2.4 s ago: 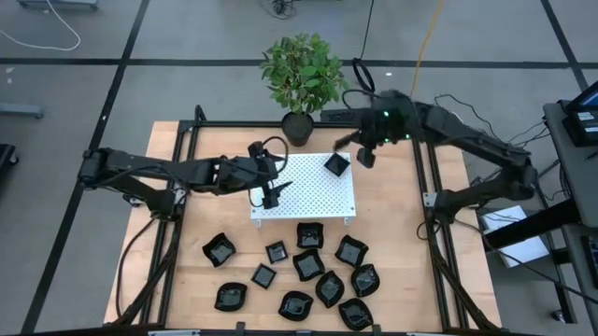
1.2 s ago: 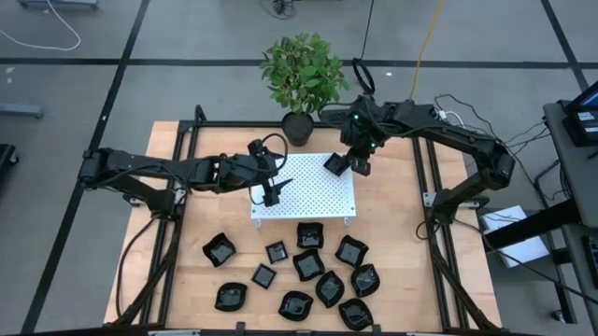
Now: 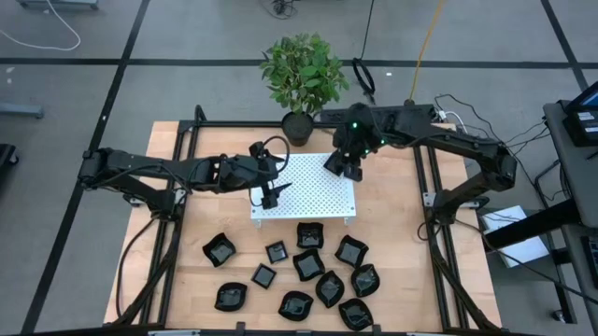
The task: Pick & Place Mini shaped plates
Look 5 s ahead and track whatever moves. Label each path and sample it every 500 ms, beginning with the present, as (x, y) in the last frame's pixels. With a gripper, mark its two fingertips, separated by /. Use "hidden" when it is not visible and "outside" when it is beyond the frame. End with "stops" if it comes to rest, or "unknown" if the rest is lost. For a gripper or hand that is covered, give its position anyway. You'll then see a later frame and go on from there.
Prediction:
robot's left gripper: (286, 160)/(292, 182) (273, 154)/(281, 175) (255, 152)/(264, 170) (251, 160)/(255, 180) (255, 167)/(256, 187) (256, 170)/(257, 191) (255, 203)/(255, 224) (258, 265)/(261, 279) (252, 264)/(260, 275) (253, 263)/(260, 272) (256, 271)/(257, 273)
robot's right gripper: (333, 163)/(334, 157) (347, 181)/(348, 176) (367, 186)/(367, 180) (372, 195)/(370, 190) (377, 203)/(374, 197) (360, 229)/(357, 218) (354, 228)/(352, 217) (352, 223)/(351, 213) stops

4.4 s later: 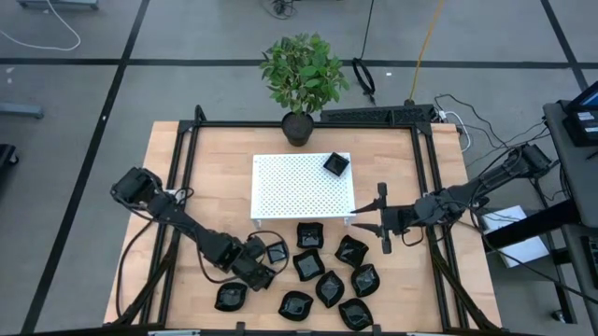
small black square plate: (263, 275) (262, 275) (265, 274) (280, 233) (305, 169) (320, 149) (323, 151) (324, 154) (324, 154) (328, 150) (337, 159)
robot's left gripper: (253, 262)/(261, 273) (256, 269)/(258, 272) (260, 269)/(260, 270) (277, 230)/(277, 230) (295, 149)/(295, 149) (314, 145)/(314, 145) (316, 147)/(316, 148) (316, 149)/(317, 151) (302, 151)/(306, 174) (286, 159)/(289, 183) (287, 159)/(289, 182)
robot's right gripper: (351, 223)/(351, 213) (351, 223)/(351, 213) (351, 223)/(351, 213) (351, 221)/(351, 211) (339, 175)/(343, 167) (330, 158)/(335, 150) (327, 155)/(332, 148) (330, 151)/(330, 151) (330, 151)/(330, 151) (337, 143)/(337, 143) (343, 155)/(343, 155)

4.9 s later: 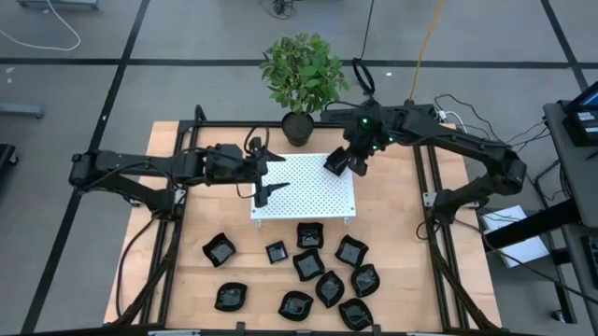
robot's left gripper: (287, 159)/(289, 182) (287, 160)/(289, 182) (287, 160)/(290, 182) (286, 161)/(288, 184) (275, 206)/(273, 228) (277, 242)/(275, 264) (273, 239)/(277, 259) (274, 231)/(280, 250) (274, 241)/(278, 259) (273, 251)/(276, 265) (274, 255)/(275, 260)
robot's right gripper: (343, 154)/(343, 154) (346, 158)/(346, 158) (345, 159)/(345, 158) (339, 158)/(341, 151) (331, 154)/(332, 146) (323, 183)/(321, 174) (343, 228)/(339, 218) (360, 245)/(354, 235) stops

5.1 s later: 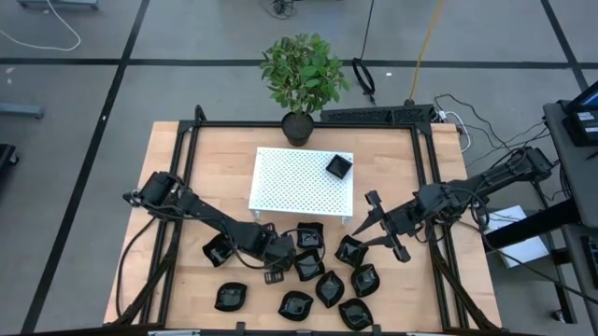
small black square plate: (278, 255) (279, 256) (289, 245) (318, 179) (318, 150) (320, 149) (322, 148) (322, 148) (321, 146) (324, 149) (332, 157)
robot's left gripper: (274, 255)/(275, 260) (275, 259)/(275, 259) (294, 234)/(294, 234) (311, 166)/(311, 166) (313, 142)/(313, 143) (314, 141)/(314, 142) (314, 141)/(314, 141) (317, 151)/(320, 160) (298, 160)/(302, 186) (270, 154)/(277, 179) (270, 154)/(277, 178)
robot's right gripper: (358, 245)/(353, 235) (358, 246)/(353, 236) (355, 241)/(351, 231) (333, 183)/(337, 174) (320, 160)/(327, 148) (320, 152)/(325, 145) (322, 149)/(323, 148) (322, 148)/(322, 148) (323, 148)/(323, 148) (335, 143)/(335, 143) (350, 156)/(350, 156)

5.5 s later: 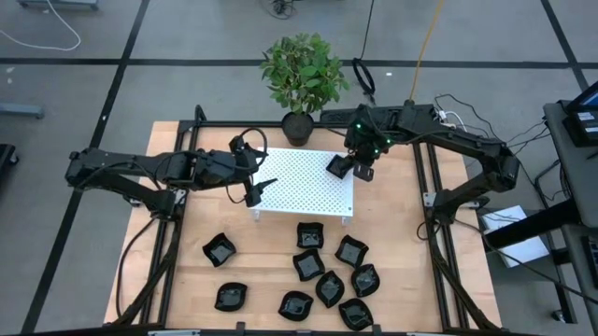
robot's left gripper: (270, 154)/(277, 178) (270, 154)/(277, 178) (270, 154)/(277, 178) (270, 154)/(277, 178) (259, 161)/(262, 188) (247, 164)/(252, 188) (238, 168)/(242, 191) (236, 164)/(241, 187) (238, 167)/(244, 190) (245, 174)/(250, 197) (236, 183)/(244, 203)
robot's right gripper: (353, 161)/(353, 161) (352, 161)/(352, 161) (345, 163)/(346, 157) (336, 158)/(337, 150) (340, 158)/(341, 151) (366, 161)/(368, 154) (382, 165)/(383, 160) (381, 169)/(382, 164) (376, 172)/(378, 167) stops

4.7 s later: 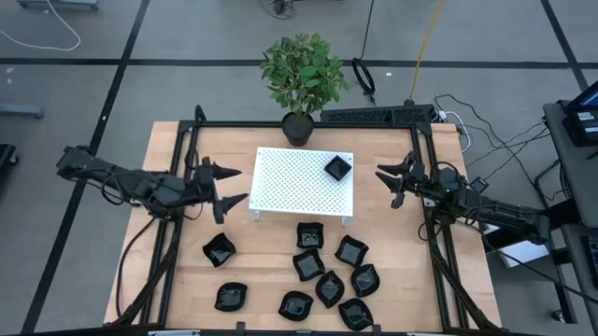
black wavy-edged plate: (219, 249) (219, 249) (219, 249) (219, 249) (219, 248) (220, 248) (230, 225) (246, 188) (263, 151) (266, 154) (271, 163)
robot's left gripper: (242, 172)/(249, 194) (224, 202)/(235, 220) (197, 215)/(215, 227) (200, 232)/(218, 242) (202, 236)/(216, 244) (211, 239)/(213, 240) (223, 240)/(223, 240) (249, 198)/(249, 198) (255, 143)/(255, 143) (260, 148)/(261, 148) (262, 153)/(264, 154)

